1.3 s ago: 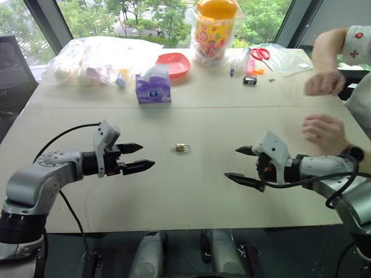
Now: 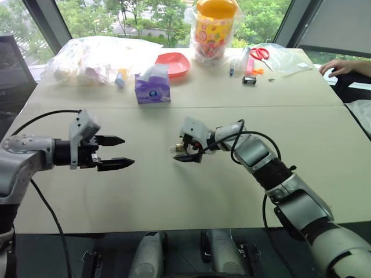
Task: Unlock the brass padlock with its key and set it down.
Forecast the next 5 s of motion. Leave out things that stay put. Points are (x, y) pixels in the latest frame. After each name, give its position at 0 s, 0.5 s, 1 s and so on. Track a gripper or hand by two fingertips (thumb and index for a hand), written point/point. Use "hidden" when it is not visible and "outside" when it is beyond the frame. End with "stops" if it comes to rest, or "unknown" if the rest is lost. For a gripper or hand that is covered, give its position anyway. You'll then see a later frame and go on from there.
brass padlock: (183, 148) (180, 151) (184, 129) (185, 122) (186, 120) (186, 123) (185, 123) (186, 122) (186, 123) (187, 123) (186, 126)
small silver key: (174, 149) (171, 151) (174, 129) (176, 121) (177, 119) (176, 120) stops
left gripper: (125, 141)/(135, 162) (134, 145)/(145, 164) (152, 123)/(162, 137) (165, 118)/(171, 126) (176, 119)/(177, 122) (180, 117)/(177, 121) (173, 116)/(175, 122) (176, 118)/(179, 123) (181, 120)/(183, 124) (182, 121)/(184, 125) (181, 123)/(183, 128)
right gripper: (179, 144)/(173, 158) (176, 148)/(172, 156) (179, 125)/(177, 132) (180, 117)/(179, 126) (181, 114)/(180, 124) (181, 116)/(179, 126) (180, 117)/(179, 127) (181, 116)/(180, 127) (187, 109)/(183, 130) (195, 114)/(192, 127) (195, 125)/(194, 128)
human hand on the left: (329, 76)/(319, 74) (329, 83)/(323, 81) stops

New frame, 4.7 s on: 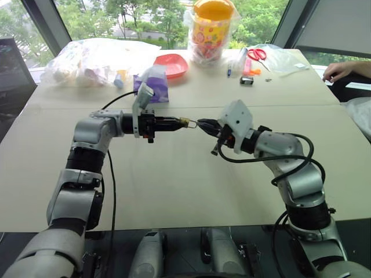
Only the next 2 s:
brass padlock: (187, 123) (185, 129) (190, 125) (201, 128) (210, 139)
small silver key: (177, 120) (176, 125) (182, 119) (195, 123) (204, 134)
left gripper: (182, 120)/(184, 125) (180, 125)/(182, 130) (186, 121)/(188, 126) (199, 124)/(201, 128) (209, 134)/(210, 138)
right gripper: (197, 120)/(197, 124) (193, 128)/(192, 131) (202, 138)/(201, 140) (220, 147)/(219, 149) (224, 153)/(222, 156)

